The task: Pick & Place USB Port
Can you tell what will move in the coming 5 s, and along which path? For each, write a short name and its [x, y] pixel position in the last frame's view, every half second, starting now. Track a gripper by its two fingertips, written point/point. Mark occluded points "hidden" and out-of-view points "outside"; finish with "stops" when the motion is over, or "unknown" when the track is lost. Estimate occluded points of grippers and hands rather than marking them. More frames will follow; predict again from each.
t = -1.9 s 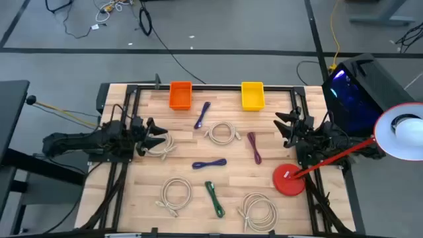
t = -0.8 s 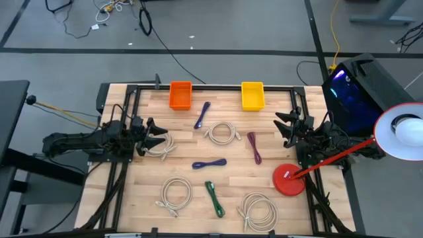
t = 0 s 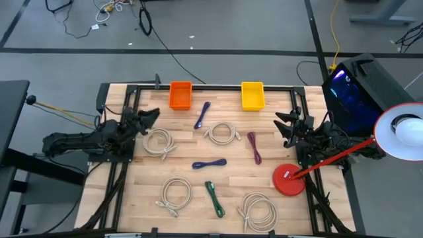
robot's left gripper: [159, 108]/[160, 111] [149, 100]/[149, 99] [152, 102]/[153, 102] [155, 104]/[156, 105] [158, 107]/[158, 108] [157, 106]/[157, 107] [160, 110]/[161, 111] stops
robot's right gripper: [273, 121]/[275, 114] [280, 113]/[282, 107] [286, 113]/[283, 108] [275, 112]/[275, 110] [283, 109]/[280, 107] [254, 124]/[258, 118] [251, 142]/[255, 137] [253, 149]/[257, 145] [252, 148]/[256, 145] [253, 148]/[254, 146] [259, 144]/[260, 143]

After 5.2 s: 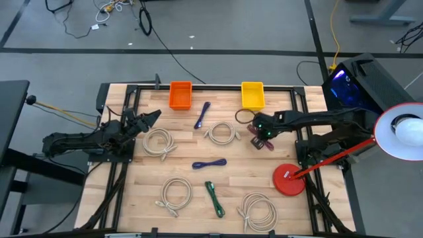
maroon bundled cable: [260, 137] [241, 110] [221, 90] [212, 98] [208, 103] [202, 105] [191, 96] [184, 92] [181, 92] [178, 92] [177, 92]
robot's left gripper: [161, 111]/[162, 112] [161, 111]/[161, 112] [160, 109]/[158, 111] [177, 102]/[178, 107] [202, 95]/[202, 102] [205, 96]/[205, 96] [198, 88]/[198, 88] [180, 77]/[180, 77] [181, 83]/[181, 83] [179, 88]/[181, 88] [176, 86]/[182, 87]
robot's right gripper: [257, 135]/[257, 135] [247, 93]/[247, 93] [219, 92]/[219, 92] [202, 101]/[202, 101] [202, 109]/[202, 109] [202, 107]/[202, 107] [205, 105]/[207, 98] [204, 116]/[206, 108] [203, 124]/[205, 117] stops

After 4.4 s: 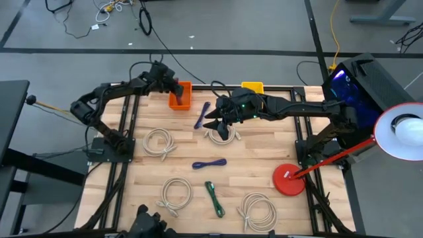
blue bundled cable: [202, 115] [202, 115] [202, 115] [202, 115] [202, 115] [202, 115] [202, 115] hidden hidden [202, 66] [187, 70]
robot's left gripper: [180, 87]/[181, 87] [175, 85]/[180, 87] [185, 91]/[189, 92] [186, 116]/[191, 119] [192, 123]/[197, 126] [194, 120]/[199, 123] [196, 122]/[202, 125] [197, 126]/[200, 129] [210, 119]/[211, 119] [201, 86]/[201, 86] [185, 84]/[186, 84]
robot's right gripper: [204, 126]/[205, 118] [204, 124]/[206, 116] [207, 116]/[210, 108] [207, 116]/[210, 108] [207, 120]/[209, 112] [207, 120]/[209, 112] [207, 120]/[209, 112] [207, 121]/[209, 113] [207, 121]/[210, 113] [214, 111]/[217, 103] [219, 107]/[222, 99]

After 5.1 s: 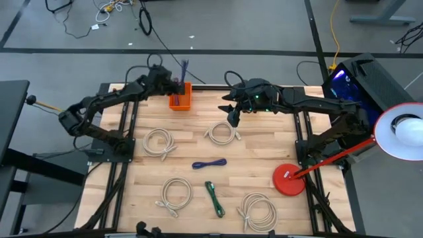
blue bundled cable: [183, 76] [183, 81] [183, 87] [183, 90] [184, 91] [184, 91] hidden [184, 91] stops
robot's left gripper: [182, 89]/[183, 89] [179, 96]/[180, 96] [180, 99]/[181, 99] [180, 100]/[182, 99] [179, 99]/[183, 99] [189, 96]/[194, 95] [193, 114]/[198, 118] [197, 118]/[201, 122] stops
robot's right gripper: [219, 107]/[222, 99] [218, 107]/[222, 98] [218, 107]/[222, 98] [218, 107]/[222, 98] [218, 107]/[222, 98] [218, 107]/[222, 98] [229, 129]/[232, 121] [229, 145]/[231, 138] [221, 144]/[223, 137] [225, 146]/[227, 139] [226, 144]/[227, 141]

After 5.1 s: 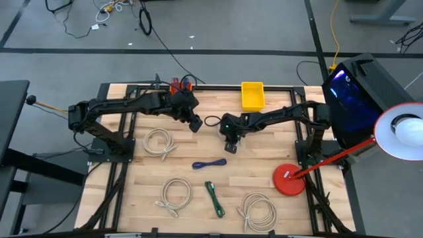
white coiled USB cable: [229, 133] [228, 106] [231, 84] [239, 67] [242, 70] [247, 81] [252, 85] [250, 86] [249, 90] stops
robot's right gripper: [227, 143]/[227, 142] [219, 129]/[220, 129] [235, 78]/[235, 78] [239, 63]/[239, 63] [234, 78]/[234, 78] [246, 86]/[246, 85] [249, 89]/[249, 89] [245, 93]/[246, 93] stops

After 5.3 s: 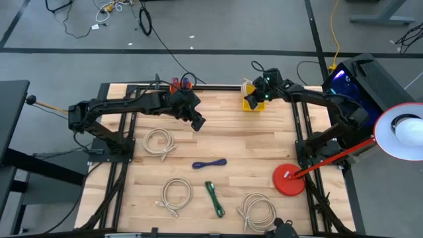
robot's left gripper: [200, 116]/[205, 120] [201, 116]/[205, 121] [201, 116]/[205, 121] [201, 116]/[205, 121] [201, 116]/[205, 121] [201, 116]/[205, 121] [201, 116]/[205, 121] [201, 116]/[205, 121] [174, 132]/[179, 138] [160, 148]/[166, 152] [168, 152]/[173, 155]
robot's right gripper: [245, 99]/[245, 98] [245, 98]/[245, 98] [244, 99]/[246, 97] [243, 99]/[246, 96] [243, 99]/[248, 95] [249, 92]/[255, 88] [253, 101]/[255, 96] [238, 129]/[239, 124] [230, 128]/[231, 121] [230, 125]/[231, 118] [230, 124]/[230, 117]

